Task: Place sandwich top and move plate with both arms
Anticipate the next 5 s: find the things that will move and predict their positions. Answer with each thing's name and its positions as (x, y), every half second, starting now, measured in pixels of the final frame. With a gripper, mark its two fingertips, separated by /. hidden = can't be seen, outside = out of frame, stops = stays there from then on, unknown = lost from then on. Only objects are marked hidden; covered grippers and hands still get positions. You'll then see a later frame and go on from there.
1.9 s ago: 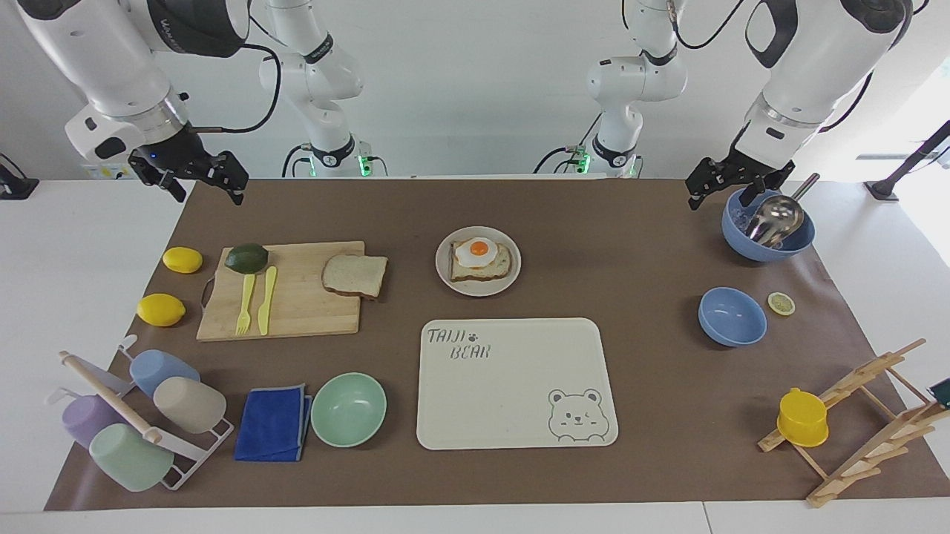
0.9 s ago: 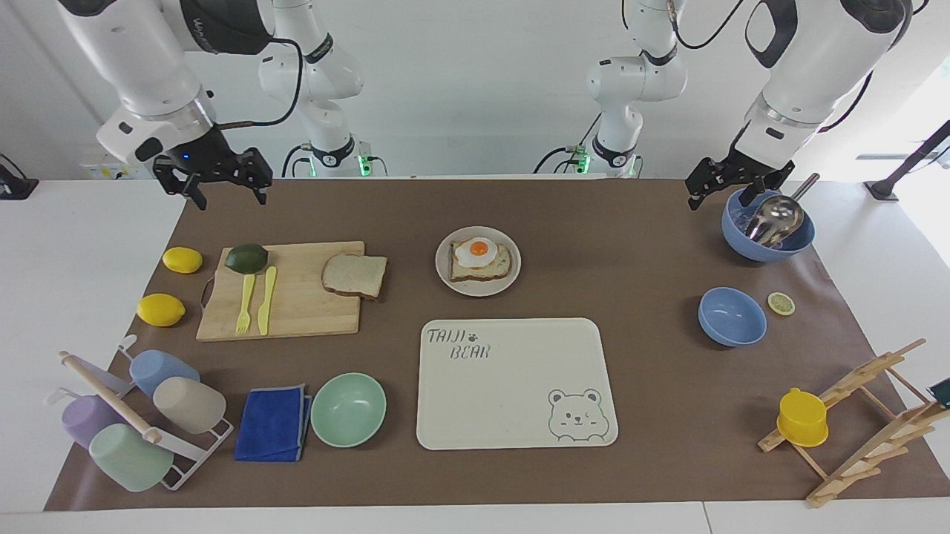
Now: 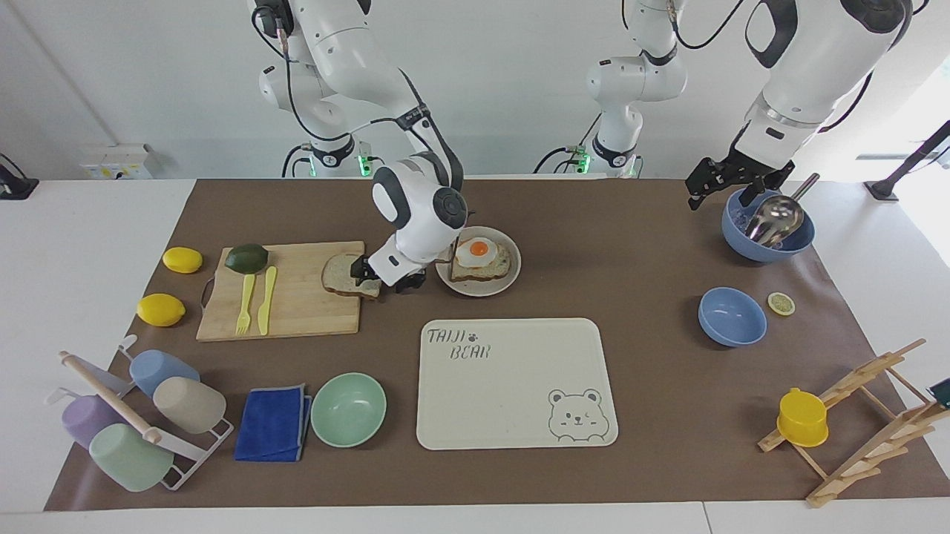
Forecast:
plain bread slice: (355, 276) (355, 276) (352, 275) (400, 260) (448, 250) (466, 252) (474, 256) stops
robot's left gripper: (696, 205)/(744, 201) (696, 205)/(744, 201) (696, 205)/(744, 201) (696, 205)/(744, 201) (696, 205)/(744, 201) (696, 205)/(744, 201) (695, 205)/(742, 201) (689, 205)/(737, 202) (644, 217)/(691, 216) (550, 245)/(589, 245) (516, 253)/(546, 254)
robot's right gripper: (358, 283)/(395, 290) (353, 277)/(388, 283) (360, 274)/(375, 277) (413, 254)/(416, 254) (465, 238)/(467, 239) (483, 238)/(486, 238) (488, 241)/(494, 240) (478, 241)/(511, 240) (356, 227)/(405, 233) (232, 179)/(287, 183) (210, 182)/(264, 187)

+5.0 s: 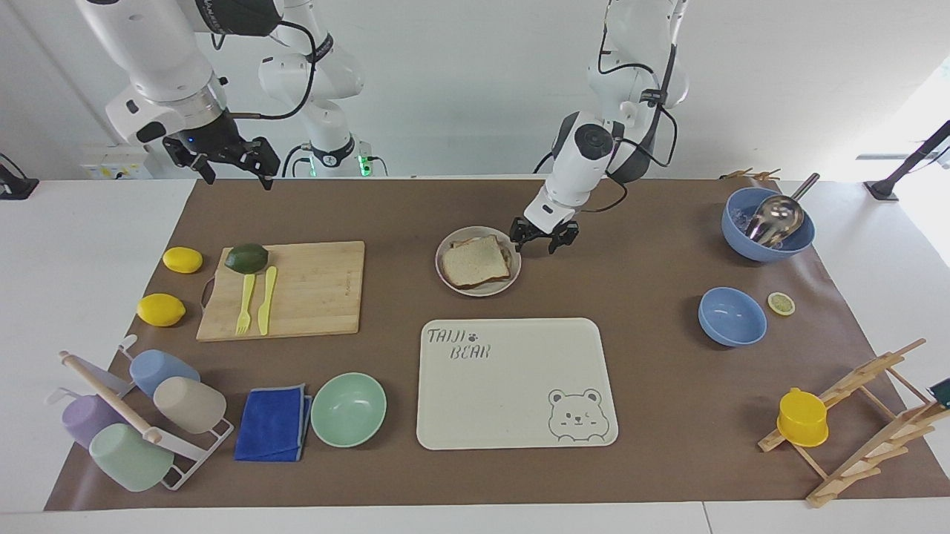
plain bread slice: (475, 261) (475, 261) (475, 261) (475, 261) (476, 260) (479, 261) (500, 303) (519, 365) (518, 369) stops
round white plate: (478, 261) (478, 261) (478, 261) (478, 261) (479, 260) (482, 260) (504, 299) (521, 361) (520, 366) stops
egg-topped bread slice: (479, 261) (479, 261) (479, 261) (479, 261) (480, 260) (483, 260) (505, 301) (522, 362) (521, 366) stops
fried egg: (477, 252) (477, 252) (477, 252) (477, 252) (478, 251) (479, 250) (499, 289) (516, 349) (515, 353) stops
robot's left gripper: (516, 253)/(546, 254) (514, 258)/(535, 258) (514, 257)/(529, 257) (516, 257)/(524, 257) (519, 257)/(520, 257) (526, 253)/(527, 253) (554, 292)/(555, 292) (571, 355)/(572, 354) (569, 360)/(570, 360) (563, 360)/(583, 360) (631, 324)/(671, 322)
robot's right gripper: (210, 182)/(264, 187) (179, 187)/(234, 191) stops

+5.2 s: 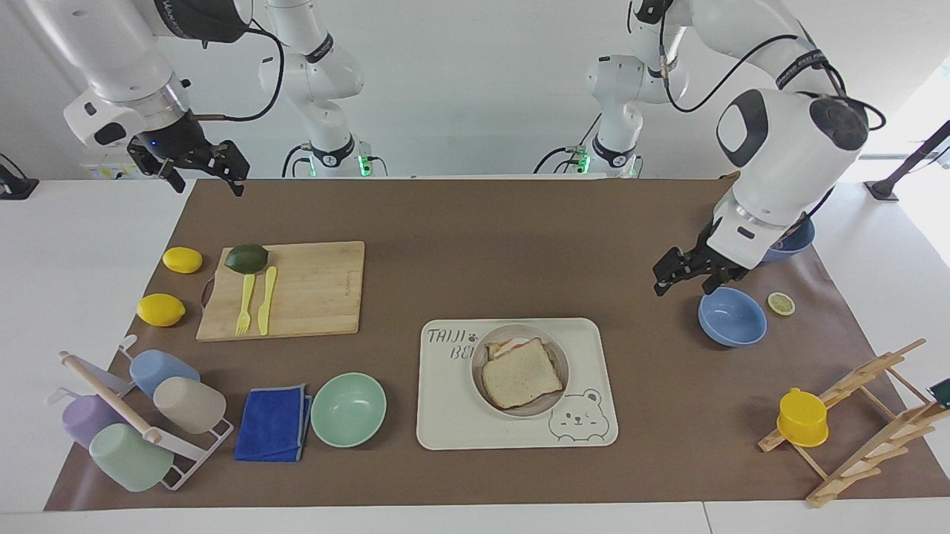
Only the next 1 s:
robot's left gripper: (662, 291)/(707, 289) (689, 227)/(738, 223) (681, 215)/(729, 211)

